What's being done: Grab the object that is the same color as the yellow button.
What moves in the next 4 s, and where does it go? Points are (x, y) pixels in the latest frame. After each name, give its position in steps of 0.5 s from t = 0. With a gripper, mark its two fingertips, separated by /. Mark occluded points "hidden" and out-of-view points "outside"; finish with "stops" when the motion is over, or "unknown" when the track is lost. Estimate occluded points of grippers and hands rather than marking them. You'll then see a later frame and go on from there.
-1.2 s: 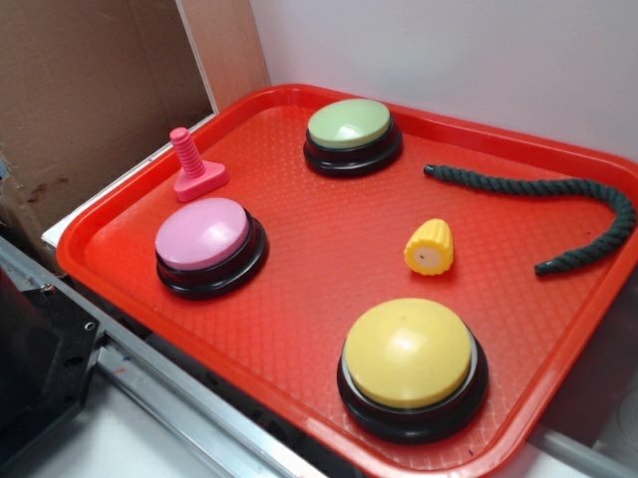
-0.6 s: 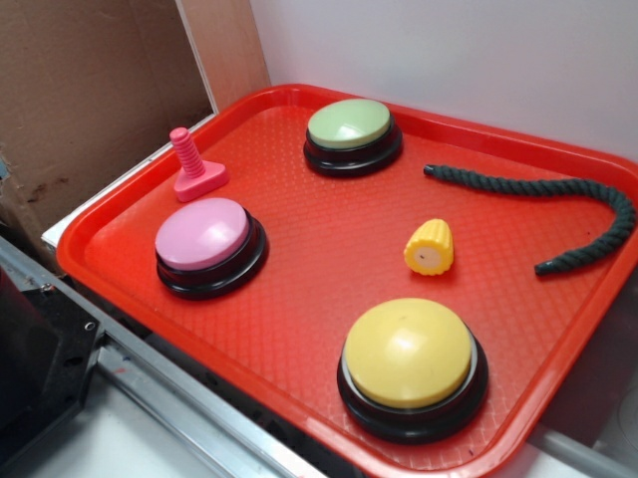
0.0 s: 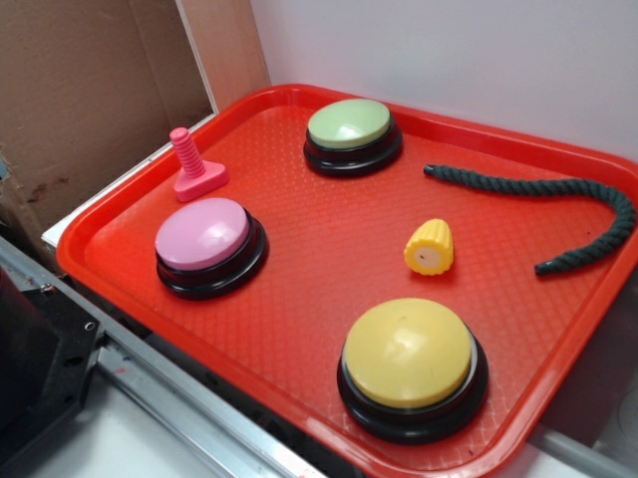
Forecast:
yellow toy corn piece: (430, 246) (430, 246) (430, 246) (430, 246) (428, 245) (425, 243) (410, 203) (357, 95) (284, 5)
robot's right gripper: outside (432, 18)/(534, 26) (379, 140)/(465, 152) (386, 188)/(454, 213) (397, 212)/(468, 236) (391, 231)/(446, 270) (407, 247)/(446, 277) (342, 132)/(357, 162) outside

